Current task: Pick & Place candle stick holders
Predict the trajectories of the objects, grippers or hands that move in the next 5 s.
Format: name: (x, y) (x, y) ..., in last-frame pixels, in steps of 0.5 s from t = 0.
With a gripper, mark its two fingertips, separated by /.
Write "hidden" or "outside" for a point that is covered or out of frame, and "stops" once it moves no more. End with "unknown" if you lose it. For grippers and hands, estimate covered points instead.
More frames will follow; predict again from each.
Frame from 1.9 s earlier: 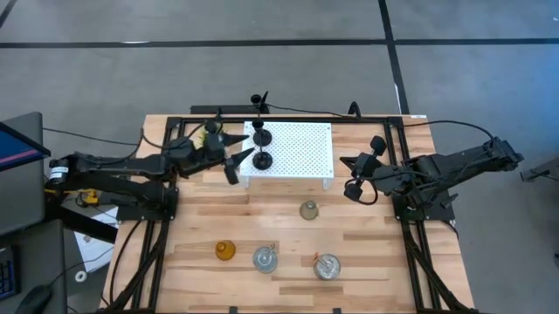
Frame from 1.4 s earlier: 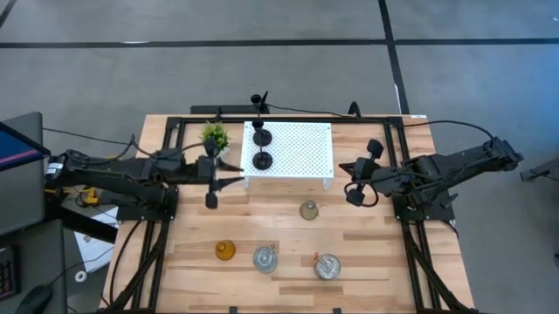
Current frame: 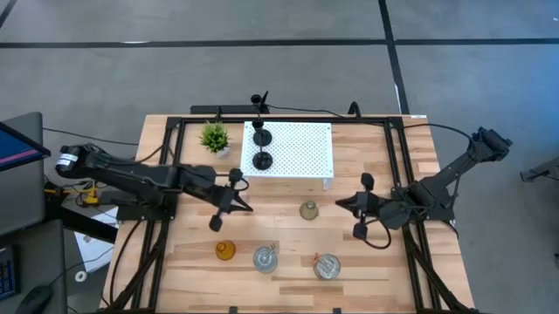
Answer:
clear glass candle holder with metallic top: (327, 266) (327, 266) (327, 266) (327, 266) (327, 266) (327, 266) (324, 265) (319, 253) (315, 240) stops
left gripper: (252, 211)/(253, 210) (241, 214)/(242, 214) (235, 216)/(236, 215) stops
right gripper: (335, 203)/(335, 201) (331, 204)/(331, 203) (327, 217)/(327, 215) (334, 246)/(333, 244) (341, 270)/(340, 268) (334, 287)/(333, 285) (322, 289)/(321, 287) (317, 274)/(317, 272) (314, 257)/(315, 254) (324, 254)/(325, 252) (330, 254)/(331, 252)

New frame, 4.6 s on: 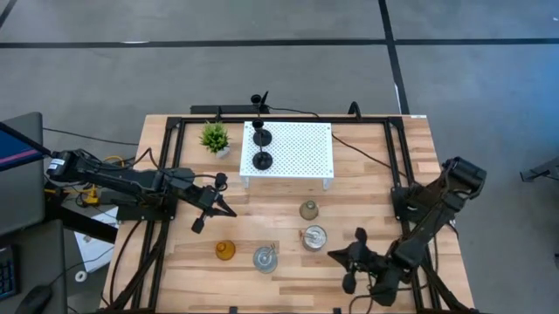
right gripper: (327, 254)/(328, 252) (331, 254)/(332, 252) (350, 253)/(351, 251) (349, 250)/(350, 248) (341, 246)/(341, 244) (328, 252)/(334, 235) (322, 251)/(328, 230) (317, 257)/(323, 234) (311, 252)/(317, 230) stops

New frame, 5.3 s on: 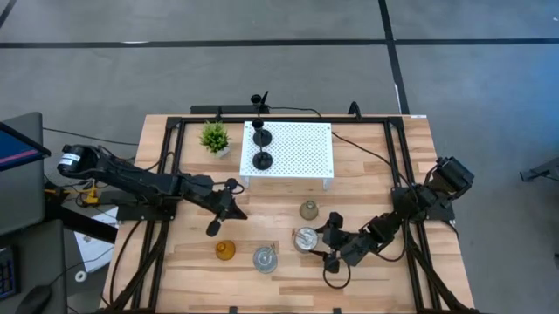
left gripper: (247, 219)/(248, 218) (247, 219)/(248, 218) (248, 219)/(249, 217) (248, 219)/(249, 217) (252, 220)/(253, 218) (257, 221)/(258, 220) (266, 226)/(267, 224) (275, 229)/(276, 228) (284, 231)/(284, 230) (287, 235)/(288, 234) (286, 238)/(287, 236)

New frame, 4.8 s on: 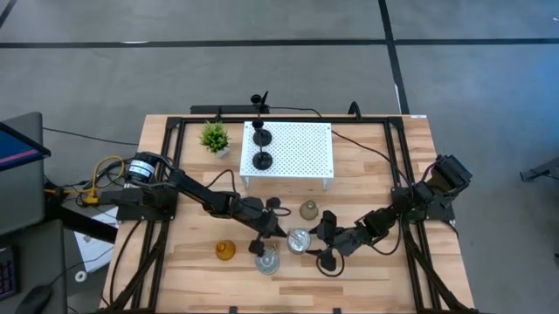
clear glass candle holder with metallic top: (299, 242) (299, 239) (299, 239) (298, 241) (297, 245) (293, 249) stops
left gripper: (286, 237)/(287, 235) (286, 238)/(287, 236) (287, 239)/(288, 237) (287, 239)/(288, 238) (286, 241)/(287, 239) (287, 239)/(288, 237) (290, 230)/(291, 228) (290, 223)/(291, 221) (289, 220)/(289, 218) (286, 221)/(287, 219) (283, 226)/(284, 224)
right gripper: (305, 251)/(307, 233) (304, 250)/(307, 231) (302, 251)/(306, 231) (299, 253)/(303, 230) (295, 257)/(299, 233) (293, 261)/(296, 237) stops

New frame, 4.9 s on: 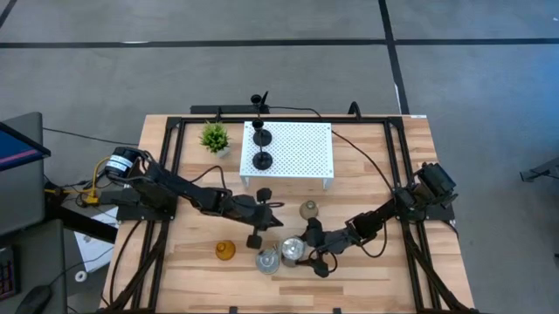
left gripper: (283, 226)/(284, 224) (283, 226)/(284, 224) (283, 226)/(284, 224) (281, 227)/(282, 225) (279, 228)/(280, 226) (278, 229)/(279, 227) (276, 231)/(278, 222) (274, 233)/(277, 217) stops
right gripper: (294, 263)/(298, 240) (294, 259)/(298, 237) (297, 255)/(298, 237) (296, 249)/(297, 234) (296, 244)/(296, 230) (295, 239)/(294, 227) (294, 241)/(292, 227) (293, 242)/(290, 228) (290, 244)/(289, 230) (290, 243)/(290, 233) (293, 239)/(293, 233)

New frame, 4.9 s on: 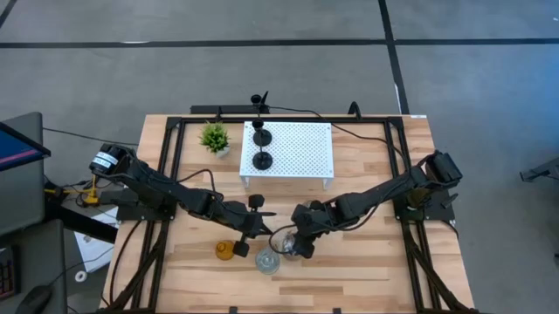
clear glass candle holder with metallic top: (293, 247) (297, 241) (297, 229) (296, 197) (295, 165) (293, 144) (291, 135) stops
right gripper: (292, 240)/(292, 234) (297, 234)/(297, 228) (299, 222)/(298, 215) (298, 190)/(297, 183) (297, 158)/(296, 151) (296, 138)/(294, 132) (294, 130)/(293, 124) (293, 129)/(292, 123) (292, 132)/(289, 123) (294, 133)/(288, 119) (311, 125)/(303, 112)

